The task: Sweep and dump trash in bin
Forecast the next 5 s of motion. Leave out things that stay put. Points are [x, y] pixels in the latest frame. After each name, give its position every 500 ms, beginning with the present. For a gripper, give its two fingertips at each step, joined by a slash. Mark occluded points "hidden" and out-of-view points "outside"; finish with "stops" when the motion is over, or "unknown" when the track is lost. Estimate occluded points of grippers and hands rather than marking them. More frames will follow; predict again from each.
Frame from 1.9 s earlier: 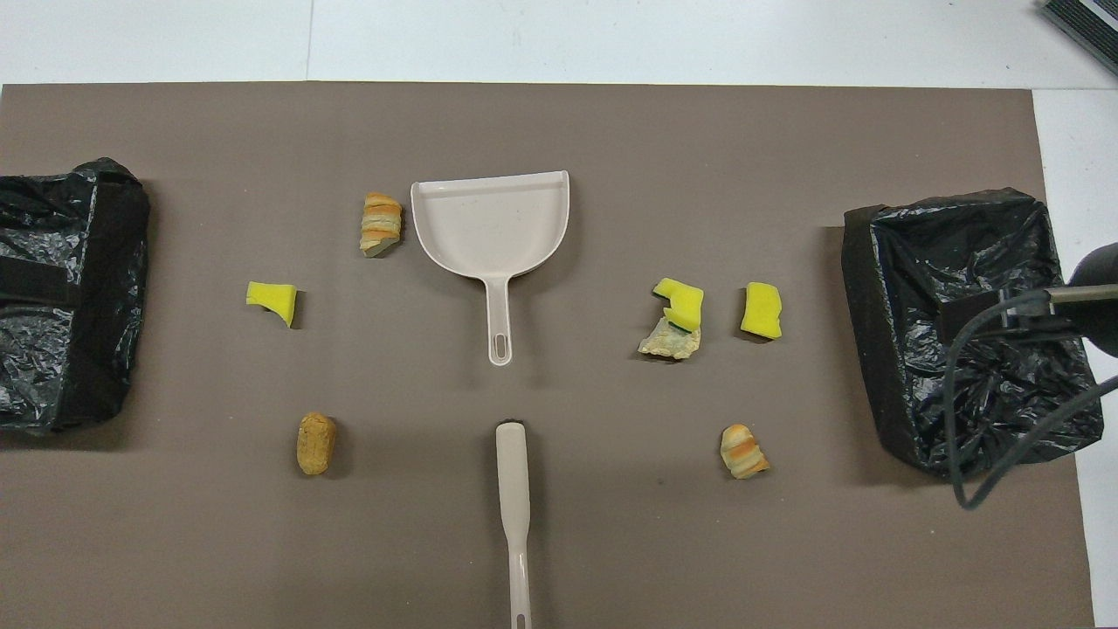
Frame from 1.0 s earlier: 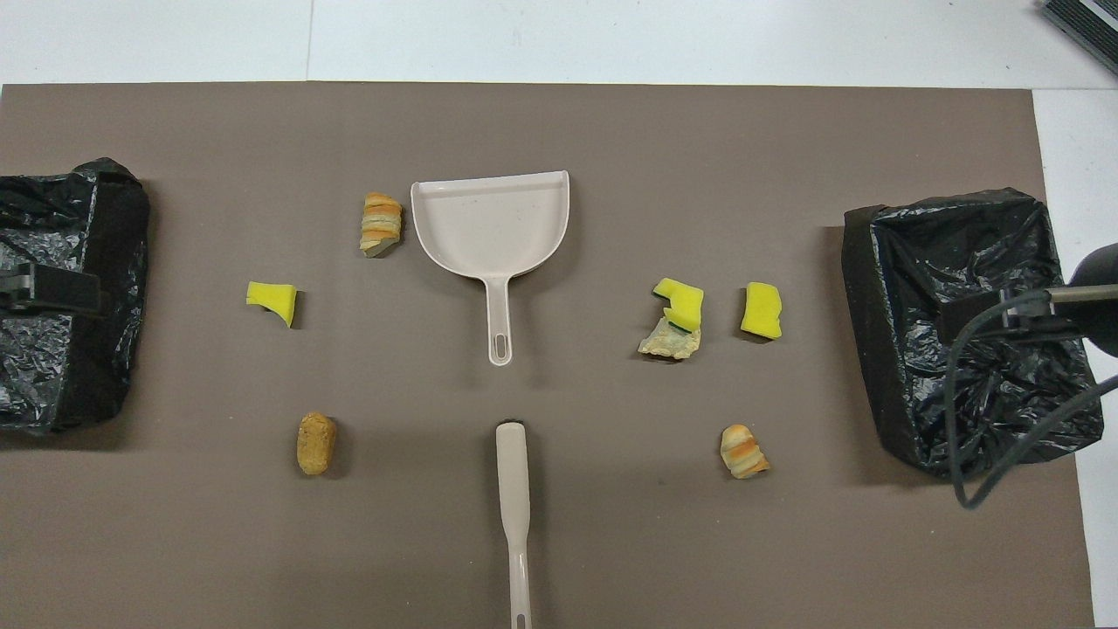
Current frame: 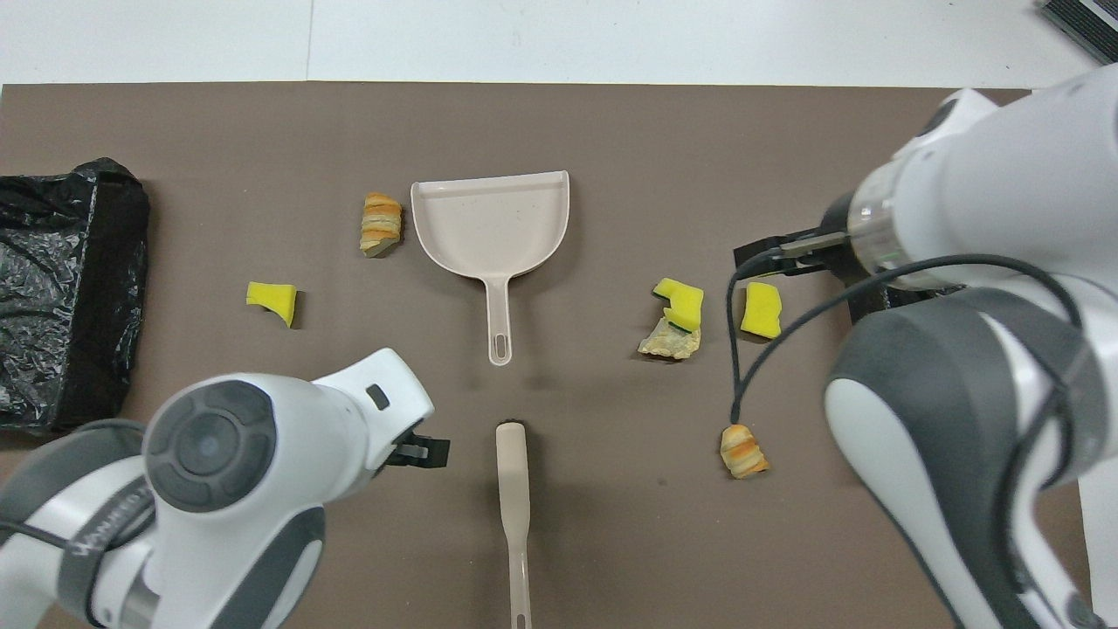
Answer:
beige dustpan: [493, 245] [493, 245] [493, 245] [493, 245] [493, 245] [492, 246] [498, 244] [511, 234] [514, 238] [538, 298] [585, 330]
beige hand brush: [515, 524] [515, 524] [515, 524] [513, 524] [468, 509] [380, 472] [288, 412] [204, 352] [204, 334] [268, 318] [320, 316]
yellow sponge wedge: [272, 301] [272, 301] [272, 301] [272, 301] [272, 301] [272, 301] [272, 301] [272, 301] [272, 301] [319, 302] [367, 309]
robot's left gripper: [420, 441]/[342, 431] [526, 534]/[458, 526] [551, 580]/[493, 576] [526, 577]/[507, 577] [482, 559]/[462, 562] [407, 523]/[388, 529] [308, 450]/[288, 457] [209, 396]/[187, 398] [193, 383]/[173, 383] [269, 359]/[250, 358] [316, 363]/[297, 360]
robot's right gripper: [839, 253]/[752, 266] [673, 265]/[601, 279] [610, 247]/[540, 254] [558, 273]/[492, 276] [539, 296]/[475, 300] [518, 303]/[490, 305] [516, 308]/[495, 310] [532, 291]/[511, 292] [550, 288]/[530, 295] [599, 333]/[587, 350] [666, 331]/[660, 350]

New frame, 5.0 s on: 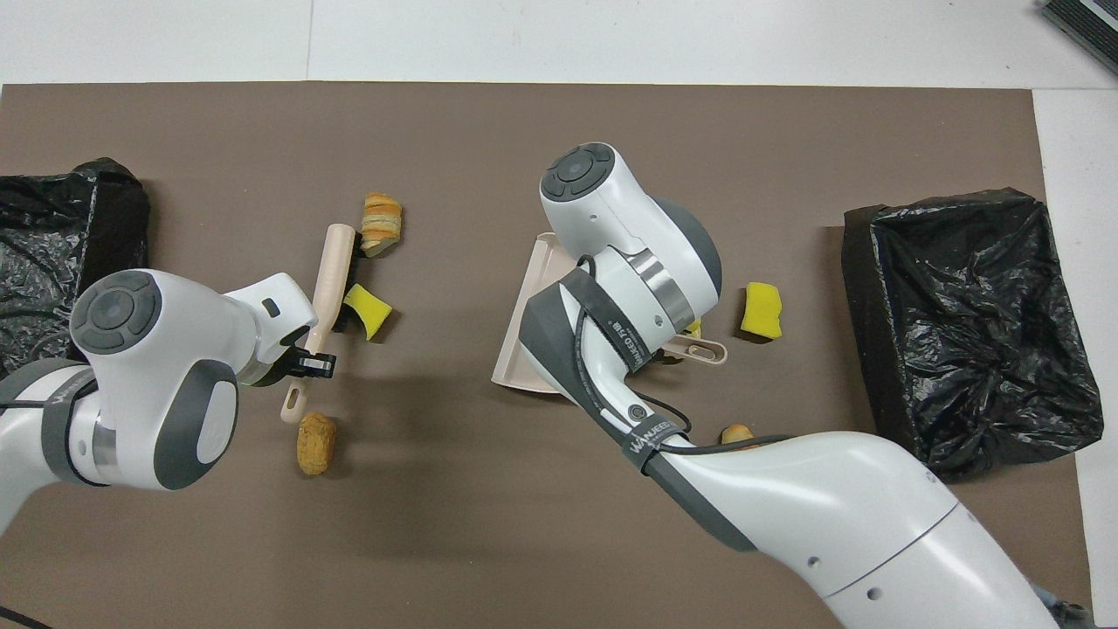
beige dustpan: [585, 328] [589, 351] [580, 345] [584, 362] [592, 381] [603, 384] [610, 390] [613, 394] stops
beige hand brush: [321, 320] [301, 259] [365, 297] [430, 332] [416, 340] [311, 359] [260, 432] [300, 472] [361, 446] [436, 411] [502, 422]
striped pastry piece: [381, 224] [383, 224] [438, 265] [490, 305] [501, 324] [493, 325] [493, 325] [493, 325] [493, 325] [505, 327] hidden
yellow sponge wedge: [367, 309] [370, 306] [411, 332] [457, 364] [477, 380] [475, 379] [475, 379] [475, 379] [475, 379] [503, 386] hidden
brown nugget: [316, 442] [316, 442] [316, 442] [316, 442] [316, 442] [316, 442] [316, 442] hidden [428, 393] [471, 407] [511, 430]
robot's left gripper: [314, 364]/[296, 361] [289, 306]/[270, 303] [319, 334]/[304, 325] [419, 383]/[404, 374] [429, 382]/[411, 379] [323, 399]/[302, 404] [275, 461]/[254, 472] [323, 522]/[304, 534] [376, 492]/[357, 499] [441, 438]/[422, 438] [498, 463]/[481, 458]
robot's right gripper: [664, 330]/[658, 350] [672, 351]/[667, 371] [654, 361]/[645, 380] [668, 359]/[662, 379] [674, 370]/[672, 391] [680, 377]/[678, 398] [688, 391]/[686, 413] [690, 398]/[688, 420] stops

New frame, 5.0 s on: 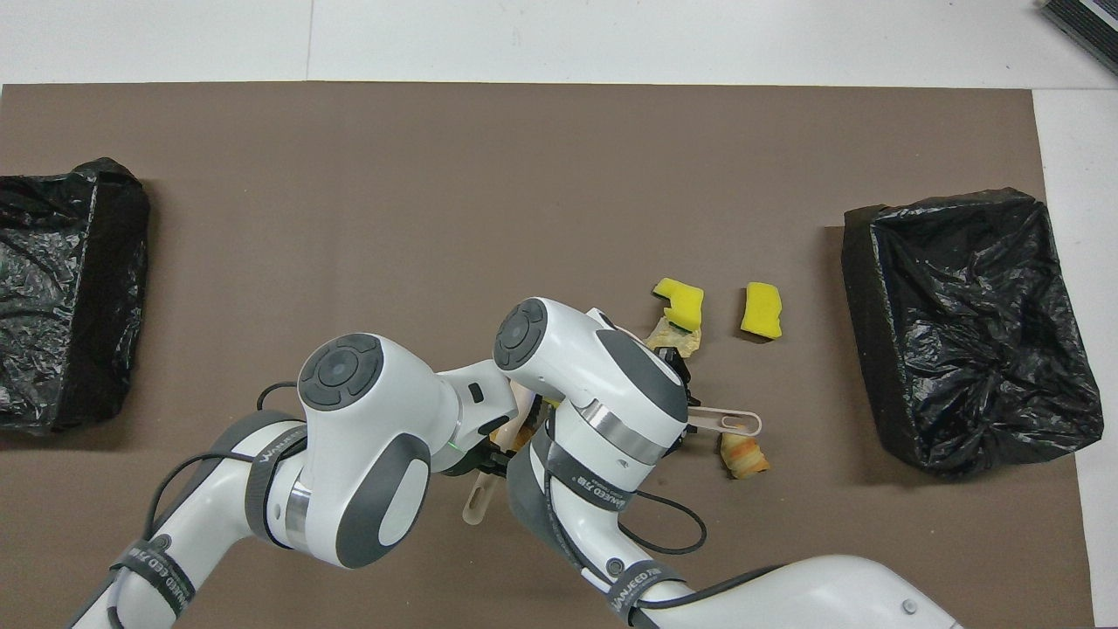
beige dustpan: [615, 398] [615, 398] [615, 398] [615, 398] [615, 398] [608, 393] [588, 369] [651, 345] [800, 328] [973, 323] [1049, 329]
beige hand brush: [507, 425] [534, 430] [457, 416] [459, 484] [511, 490] [438, 427] [306, 359] [268, 355] [339, 412] [453, 493] [480, 521]
striped pastry piece: hidden hidden hidden hidden hidden hidden [550, 304] [619, 287] [764, 278] [932, 283] [1011, 291]
yellow sponge wedge: hidden hidden hidden hidden hidden hidden hidden [687, 342] [797, 345] [973, 348] [1041, 348]
brown nugget: [514, 432] [520, 433] [507, 433] [507, 433] hidden [557, 421] [547, 406] [616, 392] [769, 388] [947, 391] [1029, 390]
robot's left gripper: [501, 464]/[485, 458] [529, 466]/[513, 461] [465, 460]/[446, 463] [468, 527]/[449, 529] [525, 534]/[507, 532] [441, 467]/[423, 469] [308, 400]/[287, 404] [253, 392]/[232, 397] [343, 451]/[321, 455] [476, 544]/[456, 546] [490, 570]/[471, 572]
robot's right gripper: [693, 403]/[691, 425] [693, 403]/[691, 425] [693, 403]/[690, 424] [693, 403]/[690, 424] [693, 402]/[690, 424] [687, 397]/[683, 418] [667, 379]/[661, 400] [743, 367]/[735, 391] [939, 344]/[935, 370] outside outside

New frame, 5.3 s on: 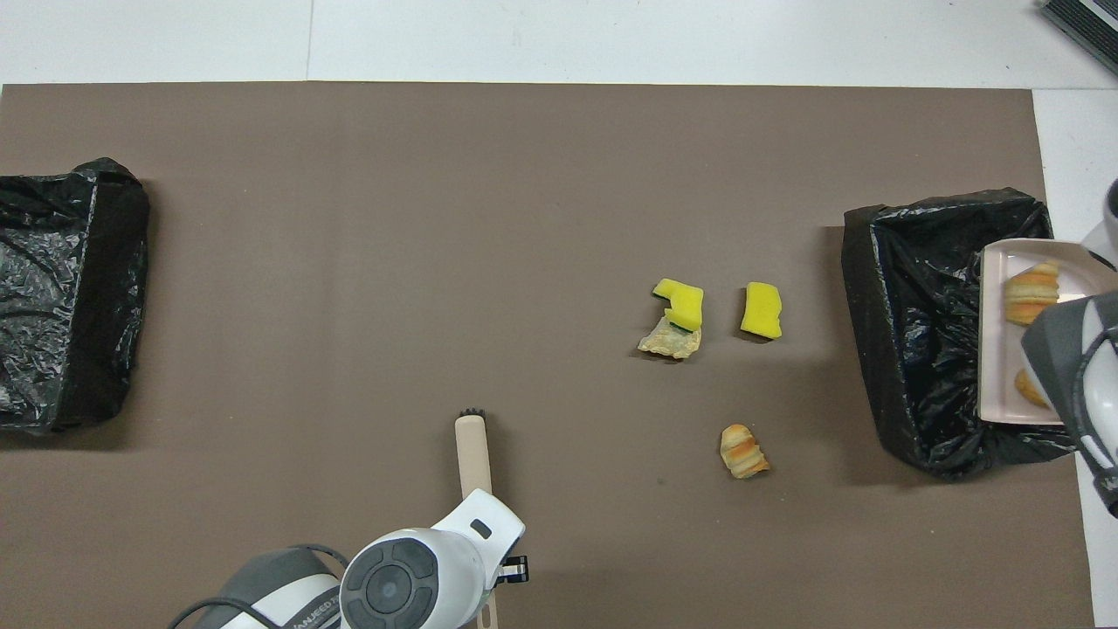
beige dustpan: [1069, 334] [1069, 332] [1065, 321] [1069, 311] [1049, 289] [963, 252] [787, 211] [699, 193] [592, 209] [526, 262] [488, 287]
striped pastry piece: [1031, 295] hidden hidden hidden hidden hidden [917, 288] stops
yellow sponge wedge: hidden hidden hidden [1008, 351] hidden hidden [964, 337] stops
brown nugget: [1045, 390] hidden hidden hidden hidden [935, 404] stops
robot's left gripper: [495, 565]/[463, 569] [459, 487]/[393, 498] [358, 375]/[283, 389] [195, 339]/[106, 346] [91, 326]/outside [117, 327]/[15, 327] [148, 337]/[47, 333] [145, 338]/[45, 335] [146, 339]/[46, 336] [149, 343]/[50, 340] [154, 351]/[56, 348]
robot's right gripper: outside outside outside outside outside [1115, 269]/[1098, 299] [866, 282]/[839, 294] [719, 284]/[693, 284] [603, 301]/[579, 298] [542, 342]/[519, 342] [487, 362]/[465, 361]

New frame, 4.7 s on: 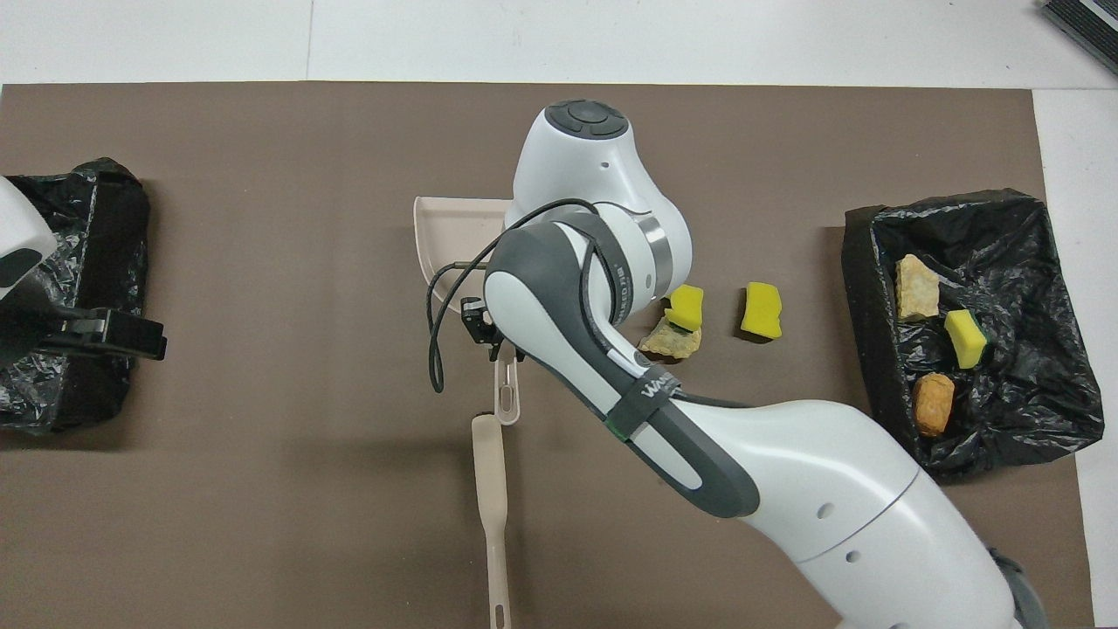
beige dustpan: [500, 278] [481, 293] [463, 307] [463, 299] [463, 299] [463, 299] [463, 299] [463, 299] [464, 300] [430, 279] [377, 236]
robot's left gripper: [152, 346]/[53, 343] [155, 351]/[57, 349] [155, 352]/[57, 349] [156, 353]/[59, 350] [170, 345]/[73, 345] [303, 365]/[218, 368] [403, 372]/[328, 378] [491, 360]/[426, 365] [482, 371]/[456, 374] [454, 365]/[432, 368] [356, 303]/[334, 301]
robot's right gripper: [519, 354]/[496, 354] [484, 368]/[461, 367] [478, 385]/[456, 385] [496, 361]/[441, 361] [601, 282]/[528, 276] [875, 227]/[789, 200] [923, 279]/[830, 257] [838, 381]/[750, 362] [866, 373]/[779, 351] [795, 396]/[708, 383] [635, 468]/[552, 460]

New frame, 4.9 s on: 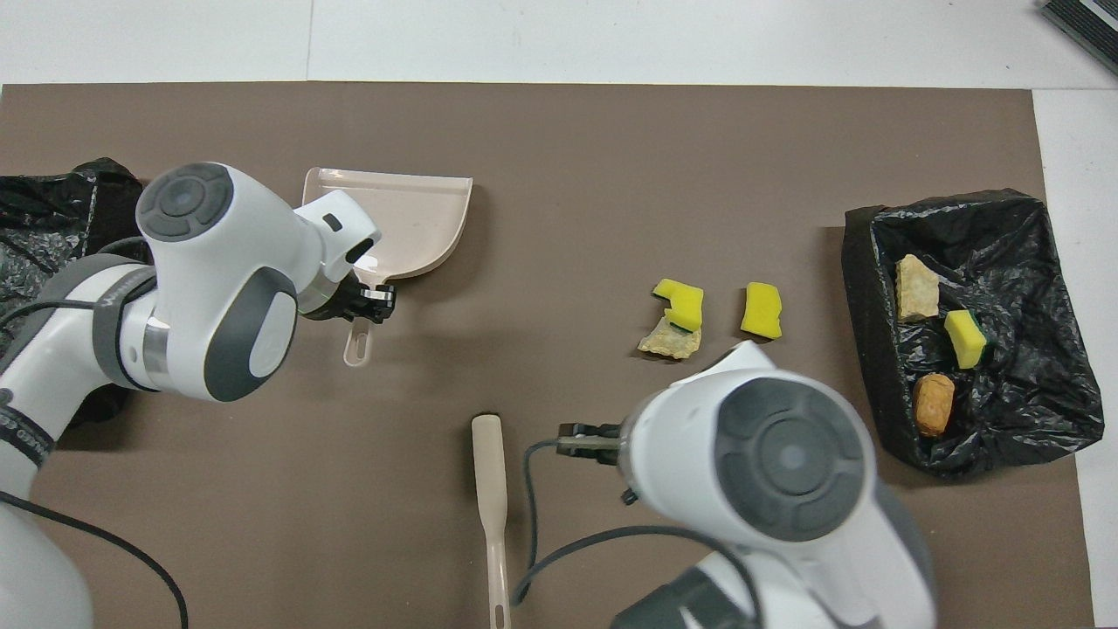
beige dustpan: [383, 241] [355, 215] [358, 230] [365, 248] [373, 266] [390, 276] [455, 287] [502, 314] [521, 343] [516, 351] [513, 352]
beige hand brush: [493, 521] [493, 521] [493, 521] [493, 521] [494, 518] [558, 438] [703, 363] [795, 343] [806, 346] [680, 360] [608, 361]
notched yellow sponge piece: [680, 302] [680, 302] [680, 302] [680, 302] [680, 302] [680, 302] [680, 302] [680, 302] [668, 305] [607, 318] [533, 324]
yellow sponge block: [762, 309] [762, 309] [762, 309] [762, 309] [762, 309] [762, 309] [762, 309] [762, 309] [740, 312] [644, 324] [571, 323]
pale bread scrap: [669, 339] [669, 339] [669, 339] [669, 339] [669, 339] [669, 339] [669, 339] [669, 339] [659, 342] [605, 357] [545, 367]
robot's left gripper: [374, 311]/[352, 310] [300, 287]/[280, 278] [266, 276]/[254, 258] [266, 281]/[259, 261] [269, 284]/[266, 263] [282, 294]/[280, 273] [359, 310]/[356, 289] [431, 351]/[427, 330] [429, 372]/[425, 351] stops
robot's right gripper: [676, 449]/[592, 439] [551, 510]/[476, 503] [518, 533]/[450, 533] [523, 570]/[458, 571] [503, 569]/[484, 569] [549, 502]/[530, 502] [729, 396]/[709, 397] [889, 375]/[870, 379] [835, 374]/[818, 378] [693, 396]/[676, 398] [612, 403]/[593, 403]

